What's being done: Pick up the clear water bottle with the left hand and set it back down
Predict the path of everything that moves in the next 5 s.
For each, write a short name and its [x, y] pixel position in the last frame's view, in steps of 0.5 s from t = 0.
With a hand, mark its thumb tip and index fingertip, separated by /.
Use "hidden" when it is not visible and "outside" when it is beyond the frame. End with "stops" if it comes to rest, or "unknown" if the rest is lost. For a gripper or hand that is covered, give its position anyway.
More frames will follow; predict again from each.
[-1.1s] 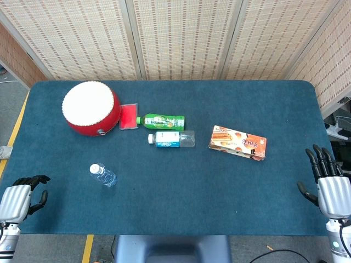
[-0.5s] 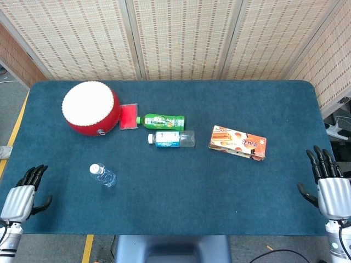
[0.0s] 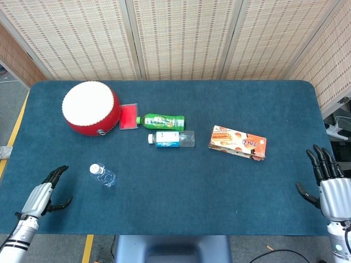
clear water bottle: [104, 175] [104, 175] [104, 175] [104, 174] [104, 175] [105, 175] [105, 176] [90, 167] [77, 158] [83, 158] [74, 161]
left robot hand: [72, 197]/[68, 167] [80, 189]/[73, 161] [90, 180]/[80, 154] [99, 180]/[90, 154] [104, 181]/[96, 155] [109, 178]/[105, 156] [108, 175]/[109, 164] [98, 169]/[97, 159] [86, 161]/[83, 148] [80, 156]/[85, 147] [84, 163]/[81, 151]
right robot hand: [297, 183]/[307, 150] [304, 183]/[319, 148] [298, 183]/[309, 149] [297, 182]/[308, 148] [297, 182]/[308, 147] [297, 181]/[308, 146] [296, 181]/[308, 146] [297, 182]/[308, 147] [295, 182]/[306, 147] [295, 182]/[304, 147] [293, 181]/[302, 146]

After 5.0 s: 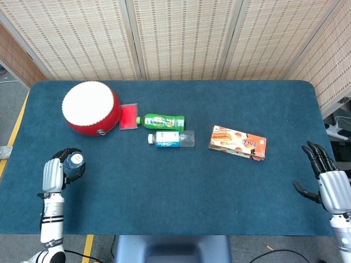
clear water bottle: [74, 161] [82, 162] [84, 161] [74, 155] [71, 150] [77, 155] [84, 161] [91, 167] [88, 166] stops
left robot hand: [84, 163]/[81, 151] [90, 162]/[88, 153] [88, 160]/[88, 150] [84, 156]/[81, 145] [79, 150]/[77, 140] [85, 154]/[83, 144] [90, 159]/[88, 150] [97, 164]/[93, 154] [93, 164]/[81, 139] [83, 163]/[73, 136] [55, 176]/[53, 146]
right robot hand: [293, 181]/[302, 146] [297, 179]/[307, 144] [293, 182]/[299, 146] [292, 182]/[298, 147] [291, 183]/[296, 147] [291, 183]/[295, 148] stops

